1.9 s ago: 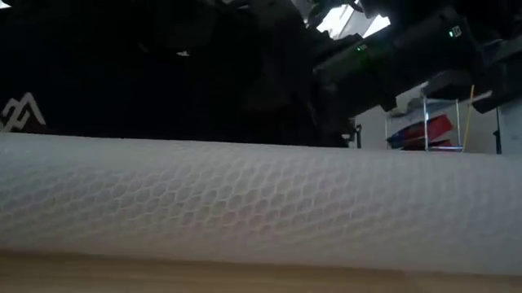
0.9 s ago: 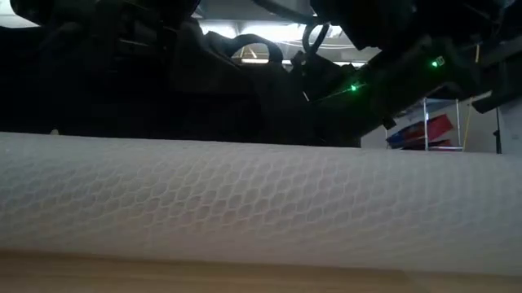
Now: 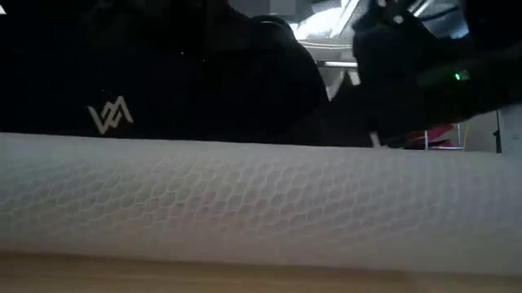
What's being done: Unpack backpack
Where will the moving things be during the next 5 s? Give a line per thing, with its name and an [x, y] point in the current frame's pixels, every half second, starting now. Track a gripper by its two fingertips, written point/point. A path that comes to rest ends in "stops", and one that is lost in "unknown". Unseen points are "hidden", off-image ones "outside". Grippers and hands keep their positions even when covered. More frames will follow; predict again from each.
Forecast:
right gripper: [273, 142]/[281, 159] [241, 134]/[249, 151] [241, 159]/[249, 175] [241, 165]/[249, 178] [291, 140]/[298, 151] [355, 107]/[360, 115] [407, 81]/[412, 89] [412, 85]/[427, 101] [418, 89]/[442, 113] [400, 97]/[428, 123] [345, 111]/[372, 132]

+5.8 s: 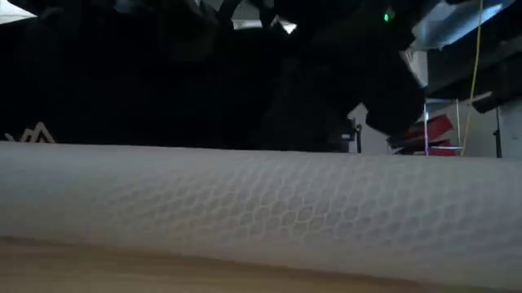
black backpack: [151, 94] [147, 98] [143, 102] [139, 106] [137, 103] [133, 100] [130, 97] [130, 95] [132, 90] [137, 82] [147, 69]
left gripper: [196, 61]/[184, 63] [196, 48]/[183, 50] [196, 36]/[182, 37] [196, 23]/[181, 24] [116, 26]/[104, 28] [91, 11]/[79, 13] outside outside outside outside outside
right gripper: [257, 134]/[281, 146] [256, 145]/[277, 157] [254, 156]/[273, 168] [253, 167]/[269, 179] [253, 161]/[269, 173] [251, 159]/[268, 171] [249, 159]/[265, 171] [247, 159]/[264, 171] [251, 146]/[267, 159] [258, 134]/[273, 146] [260, 155]/[272, 167]

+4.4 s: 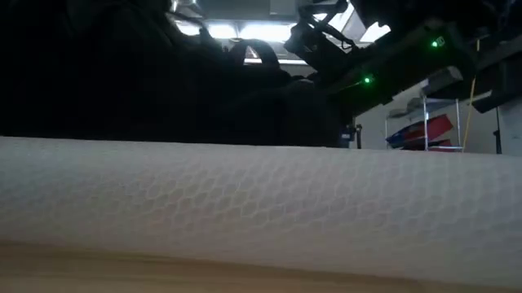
black backpack: [135, 85] [147, 69] [147, 69] [147, 65] [145, 62] [146, 63] [152, 53] [154, 51] [151, 42] [147, 54] [147, 57]
right gripper: [257, 130]/[273, 142] [261, 151]/[273, 163] [257, 171]/[269, 183] [224, 118]/[232, 130] [227, 111]/[237, 123] [233, 159]/[246, 171] [228, 148]/[241, 160] [227, 147]/[239, 159] [218, 130]/[230, 142] [228, 175]/[240, 183] [241, 175]/[253, 183]

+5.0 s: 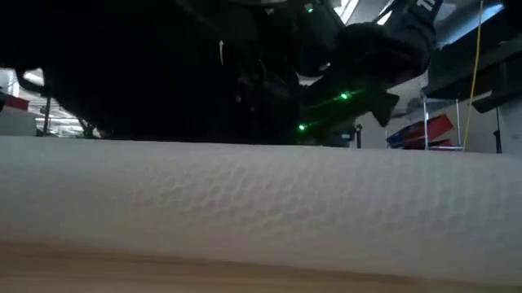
black backpack: [147, 57] [147, 57] [141, 81] [143, 72] [133, 74] [138, 66] [132, 82] [114, 105] [110, 110] [110, 111] [82, 118]
left gripper: outside outside [171, 20]/[159, 20] outside outside outside [145, 20]/[133, 20] [130, 64]/[118, 66] [168, 34]/[151, 29] [188, 96]/[163, 101] [155, 138]/[135, 142]
right gripper: [241, 175]/[253, 183] [277, 179]/[294, 187] [277, 179]/[294, 187] [277, 179]/[294, 187] [277, 179]/[294, 187] [278, 179]/[294, 187] [281, 172]/[297, 180] [281, 171]/[298, 179] [294, 151]/[312, 155] [298, 155]/[318, 159] [283, 148]/[312, 153]

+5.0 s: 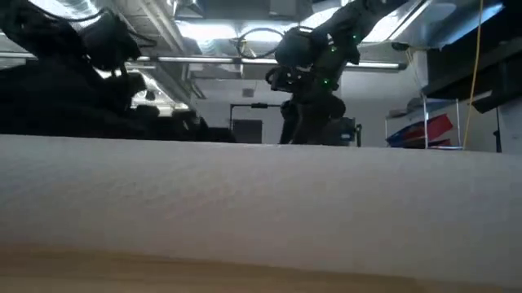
left gripper: [155, 138]/[135, 142] [157, 142]/[139, 145] [155, 144]/[138, 146] [151, 148]/[135, 150] [152, 147]/[136, 149] [163, 141]/[150, 145] [175, 135]/[163, 142] [186, 117]/[175, 124] [202, 70]/[193, 79] [202, 55]/[201, 70] [202, 58]/[201, 73]
right gripper: [283, 148]/[312, 153] [263, 164]/[287, 168] [256, 166]/[281, 170] [283, 163]/[307, 167] [355, 166]/[376, 169] [377, 159]/[398, 161] [365, 162]/[386, 166] [355, 175]/[375, 177] [352, 174]/[373, 177] [343, 173]/[364, 176] [347, 179]/[366, 181]

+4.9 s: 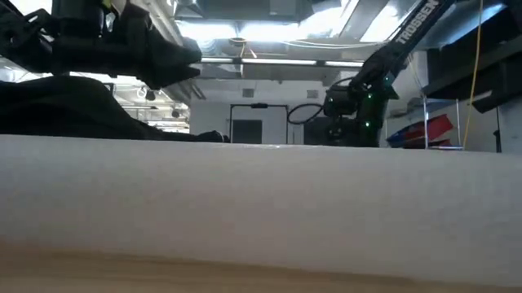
smartphone with pink case: hidden hidden hidden hidden [325, 158] [316, 130] [316, 127] [316, 124] [323, 109] [334, 93] [377, 145]
left gripper: [202, 57]/[201, 72] [202, 63]/[200, 77] [202, 67]/[199, 81] [201, 68]/[199, 82] [203, 77]/[201, 89] [248, 80]/[240, 104] [266, 86]/[259, 111] [284, 92]/[278, 118] [303, 87]/[297, 105] [324, 80]/[318, 89] [378, 134]/[367, 143]
right gripper: [347, 179]/[367, 181] [348, 179]/[362, 181] [349, 178]/[358, 181] [343, 171]/[350, 175] [322, 146]/[328, 155] [303, 111]/[310, 120] [303, 107]/[309, 116] [302, 103]/[308, 112] [323, 89]/[331, 93] [350, 73]/[359, 70] [378, 47]/[387, 49]

